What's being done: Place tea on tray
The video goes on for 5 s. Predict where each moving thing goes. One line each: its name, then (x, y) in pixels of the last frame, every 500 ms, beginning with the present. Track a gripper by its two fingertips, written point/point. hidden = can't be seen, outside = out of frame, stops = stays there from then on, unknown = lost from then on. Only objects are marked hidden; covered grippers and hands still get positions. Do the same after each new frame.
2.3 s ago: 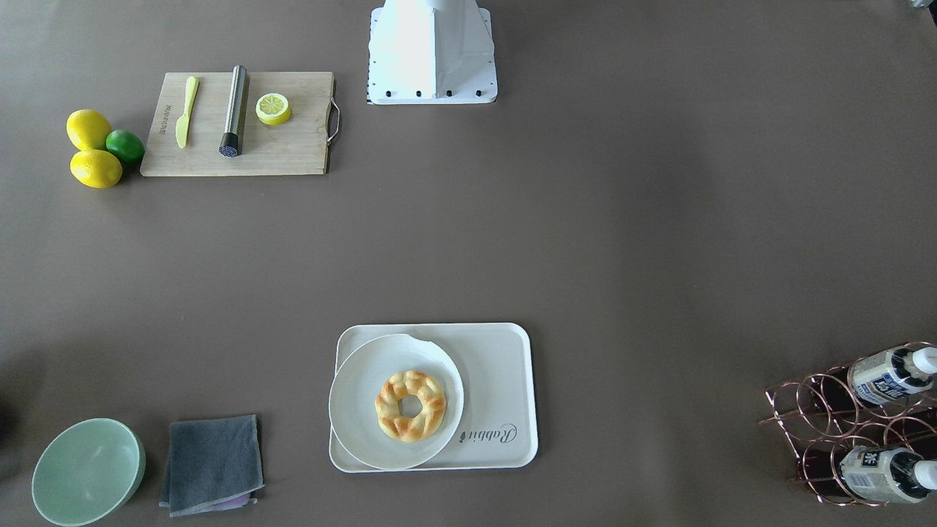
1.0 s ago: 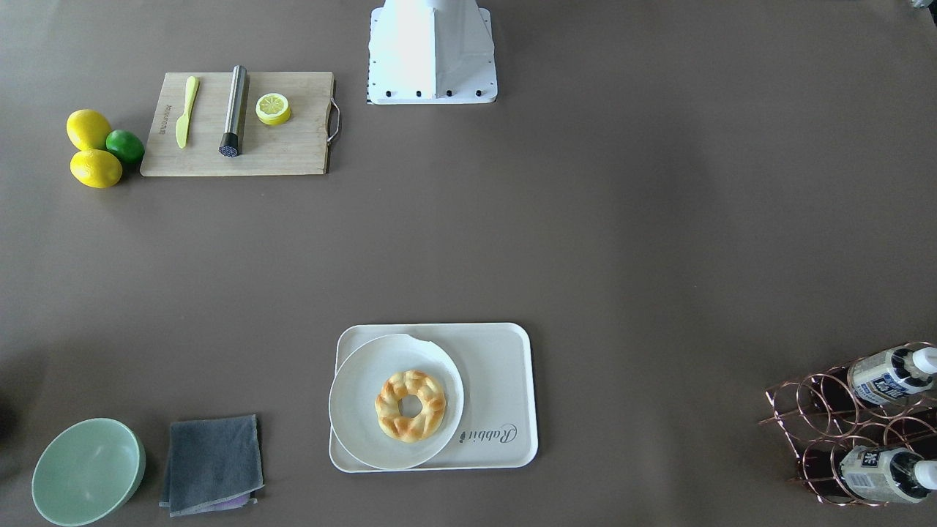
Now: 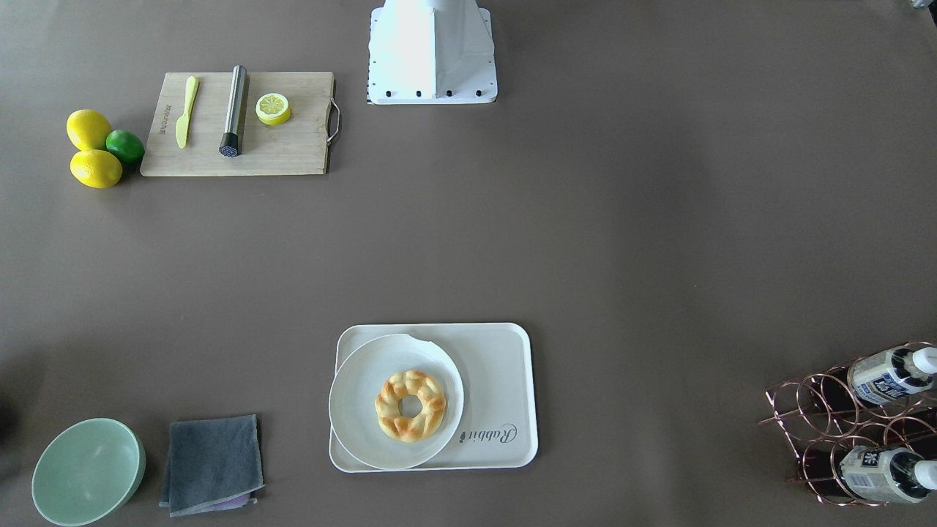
robot's left gripper: outside outside outside outside outside outside outside (930, 259)/(868, 248) outside/(886, 310) outside/(896, 345) outside/(898, 364)

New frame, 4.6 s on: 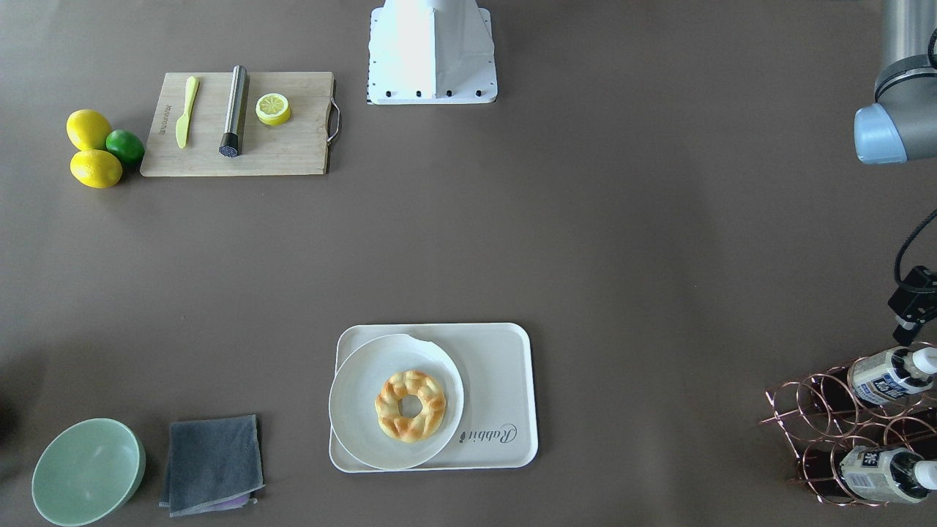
tea bottle with white cap: (880, 378) (880, 378) (880, 378) (886, 377) (896, 377) (906, 376) (848, 358) (729, 323) (610, 288) (517, 252) (464, 216)
robot's left gripper: outside/(896, 349) outside/(899, 365) outside/(900, 365) outside/(905, 366) outside/(929, 374) outside outside (906, 340)/(877, 340) (680, 298)/(652, 300) (524, 217)/(500, 219) (450, 164)/(428, 165)

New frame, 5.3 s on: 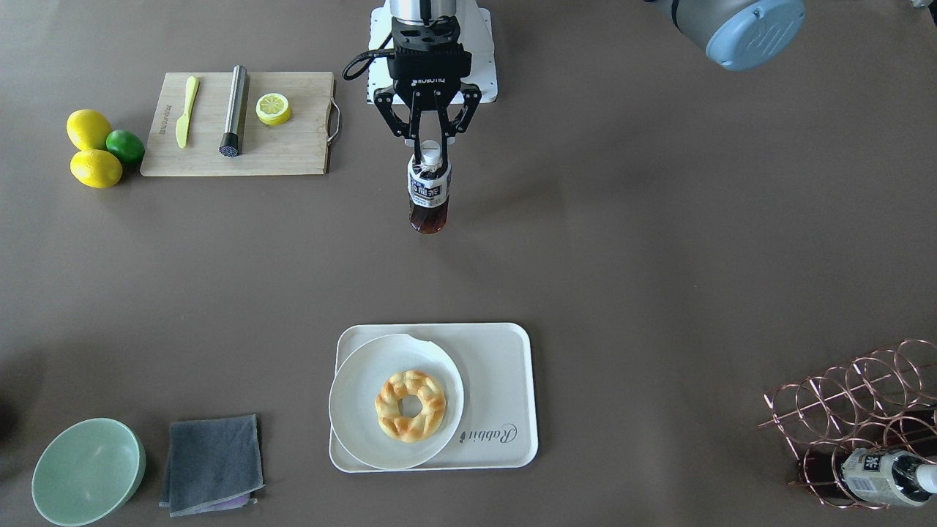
robot's left gripper: (443, 162)/(422, 164) (437, 165)/(416, 167) (435, 166)/(413, 167) (452, 150)/(392, 151) (539, 174)/(471, 175) (805, 233)/(725, 225) outside/(859, 215) outside/(929, 187) outside outside outside
robot's right gripper: outside outside outside outside outside outside (26, 213)/outside (205, 198)/(141, 206) (368, 154)/(303, 156) (428, 133)/(366, 135) (451, 144)/(390, 145)

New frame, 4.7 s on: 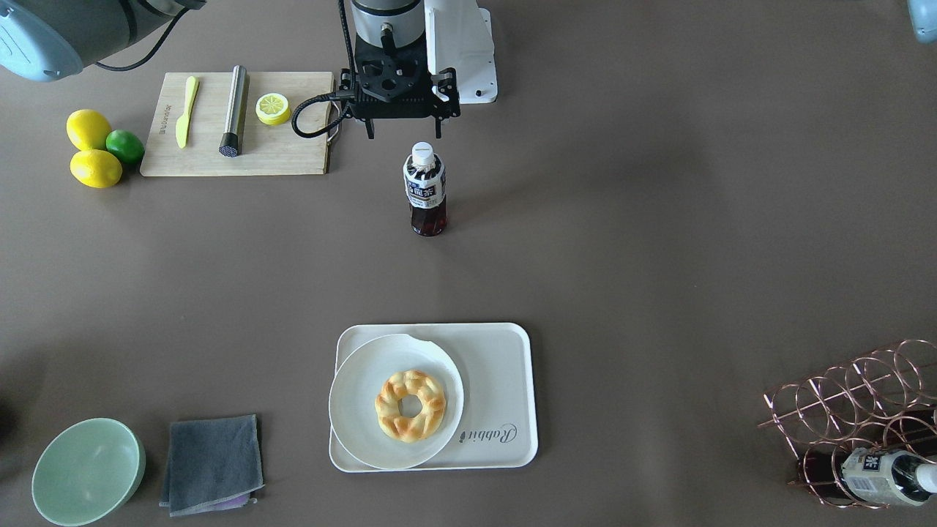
tea bottle with white cap: (425, 192) (425, 192) (425, 192) (425, 192) (424, 192) (423, 191) (432, 210) (453, 248) (473, 284) (489, 310) (503, 337)
robot's right gripper: (434, 135)/(373, 136) (455, 149)/(397, 150) (448, 159)/(400, 160) (440, 163)/(401, 163) (440, 159)/(401, 159) (430, 161)/(408, 161) (421, 155)/(398, 155) (440, 176)/(415, 174) (482, 247)/(455, 246) (501, 281)/(475, 280) (522, 328)/(494, 326)

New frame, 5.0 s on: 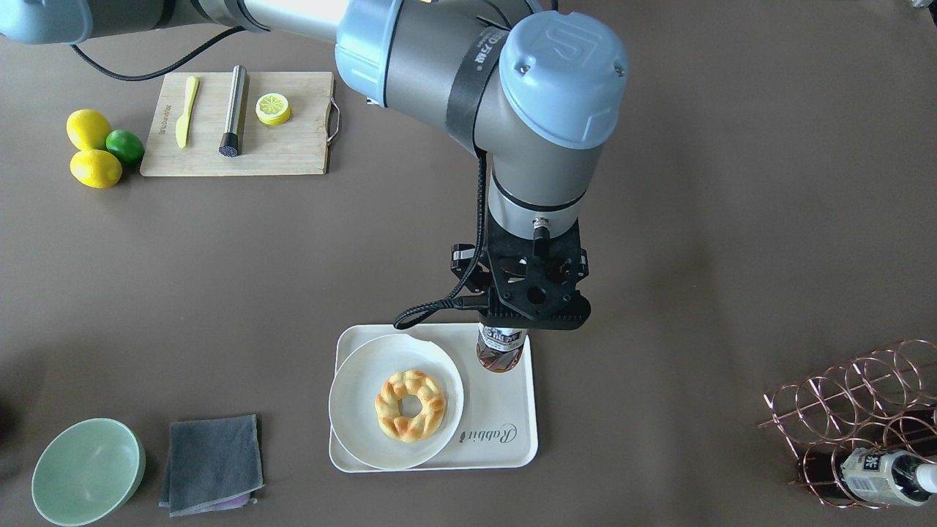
tea bottle with white cap: (504, 334) (495, 366) stops
robot's right gripper: (523, 323)/(495, 322) (510, 353)/(484, 352) (512, 350)/(487, 349) (514, 351)/(482, 349) (547, 340)/(474, 338) (514, 276)/(433, 271) (264, 233)/(175, 234) outside outside outside outside

